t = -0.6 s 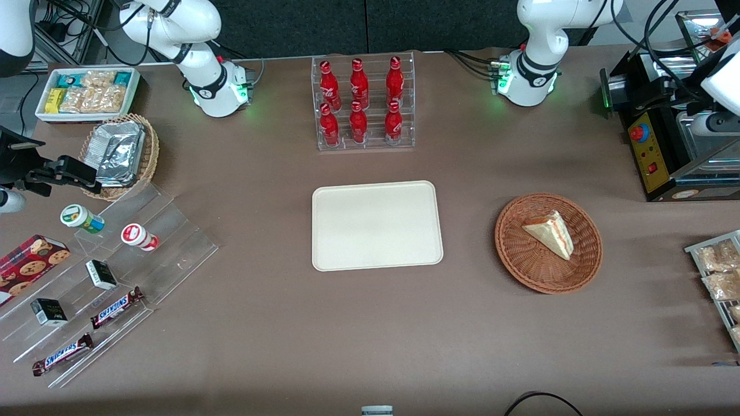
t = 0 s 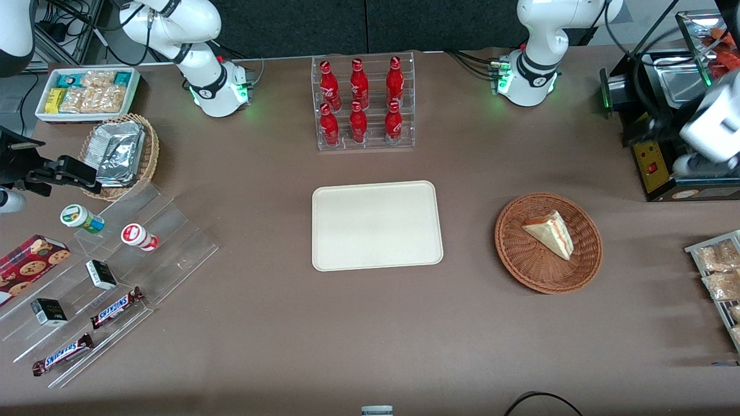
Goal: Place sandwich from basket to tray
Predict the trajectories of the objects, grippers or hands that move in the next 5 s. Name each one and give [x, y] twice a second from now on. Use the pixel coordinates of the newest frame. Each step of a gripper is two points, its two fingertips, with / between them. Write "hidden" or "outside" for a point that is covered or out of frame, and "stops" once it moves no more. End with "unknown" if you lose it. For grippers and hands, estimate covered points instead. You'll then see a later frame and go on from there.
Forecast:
triangular sandwich: [552, 233] [552, 233] [552, 233] [552, 233] [552, 234] [548, 234] [523, 225] [449, 219] [413, 219] [391, 219] [377, 220]
gripper: [626, 143]/[673, 142] [588, 206]/[622, 192] [561, 225]/[583, 203] [549, 232]/[570, 211] [546, 229]/[561, 213] [552, 224]/[558, 218] [535, 208]/[540, 205] [439, 198]/[444, 196] [394, 206]/[399, 205] [378, 206]/[383, 205] [371, 207]/[387, 205]

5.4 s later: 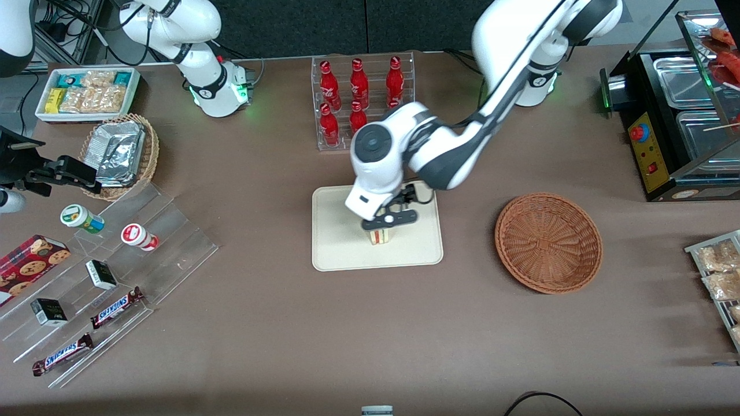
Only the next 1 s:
gripper: [373, 212]/[406, 205] [449, 200]/[487, 187] [535, 174]/[580, 166]

